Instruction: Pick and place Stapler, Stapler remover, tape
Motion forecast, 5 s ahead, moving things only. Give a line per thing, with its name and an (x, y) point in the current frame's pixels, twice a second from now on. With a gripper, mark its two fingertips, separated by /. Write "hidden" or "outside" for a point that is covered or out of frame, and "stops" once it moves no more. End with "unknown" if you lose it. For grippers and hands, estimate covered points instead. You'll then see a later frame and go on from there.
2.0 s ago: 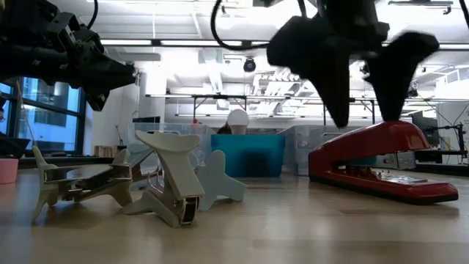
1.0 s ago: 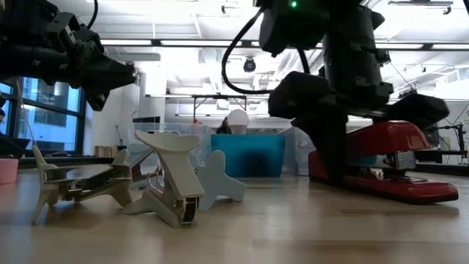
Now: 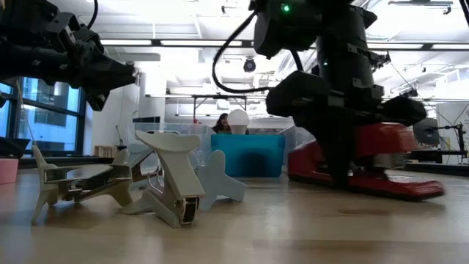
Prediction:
red stapler: (365, 163) (314, 119) (299, 63) (306, 63) (306, 70) (310, 77) (325, 92) (334, 101) (329, 101) (323, 100) (322, 112)
robot's right gripper: (338, 184)/(365, 186) (290, 139)/(317, 148) (289, 81)/(310, 88) (299, 78)/(316, 83) (301, 84)/(315, 89) (306, 86)/(320, 92) (327, 102)/(339, 108) (325, 112)/(339, 120) (311, 113)/(329, 120) (310, 109)/(329, 117) (309, 123)/(328, 129)

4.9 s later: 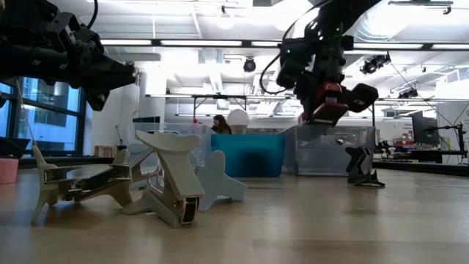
red stapler: (322, 109) (319, 125) (319, 131) (319, 132) (320, 145) (320, 146) stops
robot's right gripper: (309, 120)/(328, 126) (303, 132)/(322, 139) (305, 140)/(323, 145) (305, 142)/(324, 147) (303, 141)/(324, 147) (300, 133)/(321, 140) (302, 122)/(323, 129) (307, 112)/(326, 120) (329, 99)/(344, 109) (350, 101)/(368, 111) (344, 124)/(374, 135)

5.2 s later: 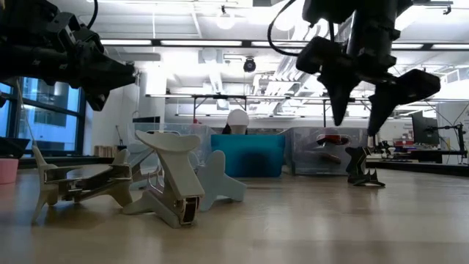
black staple remover: (363, 167) (363, 167) (363, 167) (363, 167) (364, 167) (340, 167) (301, 167) (261, 168) stops
robot's right gripper: (340, 127)/(371, 136) (344, 142)/(375, 150) (343, 159)/(375, 166) (353, 160)/(371, 164) (360, 159)/(375, 163) (337, 147)/(351, 154) (270, 86)/(278, 98) (243, 69)/(244, 73) (265, 97)/(264, 104) (256, 131)/(253, 135) (265, 161)/(258, 158)

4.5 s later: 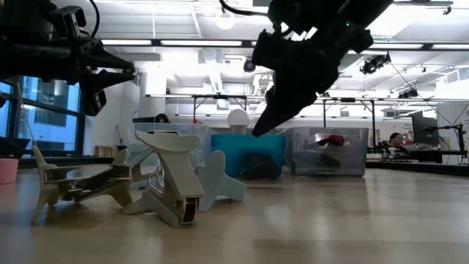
black staple remover: (261, 168) (261, 168) (260, 168) (257, 168) (257, 159) (250, 115) (244, 72) (239, 51) (236, 45) (232, 39) (231, 37)
robot's left gripper: (133, 76)/(132, 67) (133, 76)/(132, 67) (133, 77)/(132, 68) (133, 79)/(131, 70) (133, 79)/(131, 70) (133, 78)/(132, 69) (141, 53)/(139, 43) (190, 33)/(190, 20) (216, 44)/(218, 16) (221, 56)/(225, 32) (223, 46)/(225, 33)
robot's right gripper: (256, 131)/(253, 135) (265, 161)/(258, 158) (274, 181)/(265, 174) (264, 179)/(260, 175) (264, 165)/(263, 164) (257, 108)/(256, 108) (248, 64)/(248, 64) (235, 51)/(235, 51) (231, 41)/(231, 41) stops

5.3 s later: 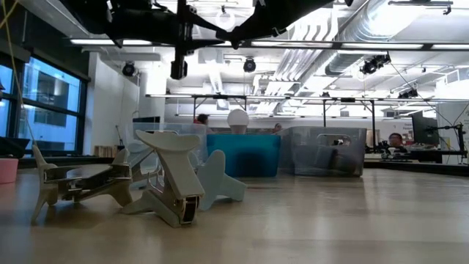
black staple remover: (231, 37) (231, 37) (231, 37) (232, 36) (228, 46) (213, 67) (189, 106) (169, 129) (166, 133) hidden hidden
robot's left gripper: (224, 39)/(225, 31) (224, 36)/(225, 31) (224, 36)/(225, 31) (224, 35)/(225, 31) (223, 43)/(223, 38) (206, 65)/(208, 61) (181, 103)/(183, 100) (169, 120)/(172, 117) (166, 133)/(169, 130) (165, 133)/(171, 129) (167, 119)/(173, 113)
robot's right gripper: (229, 38)/(229, 38) (229, 39)/(229, 39) (229, 39)/(230, 40) (227, 34)/(229, 37) (229, 29)/(232, 33) (244, 2)/(249, 9) outside/(269, 4) (267, 8)/(272, 12) (268, 11)/(274, 16) (268, 11)/(274, 16) (266, 17)/(271, 23)

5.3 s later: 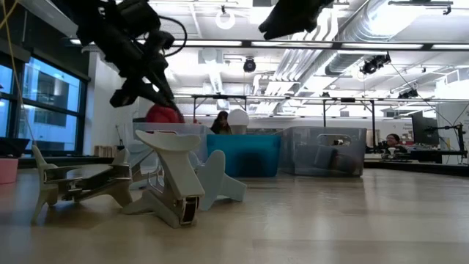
pink tape roll: (3, 171) (3, 171) (3, 171) (3, 171) (3, 171) (3, 171) (6, 167) (12, 156) (38, 131) (130, 51) (180, 1)
robot's left gripper: (167, 104)/(172, 97) (114, 107)/(119, 101) (56, 107)/(60, 101) (26, 111)/(27, 105) outside outside outside outside (30, 145)/(31, 145) (146, 55)/(148, 53) outside
robot's right gripper: (259, 30)/(263, 37) (258, 34)/(262, 40) (258, 34)/(262, 40) (258, 35)/(262, 41) (260, 37)/(263, 43) (260, 37)/(263, 43) (260, 37)/(263, 43) (260, 37)/(264, 43) (260, 37)/(264, 43) (260, 37)/(263, 43) outside/(244, 8)

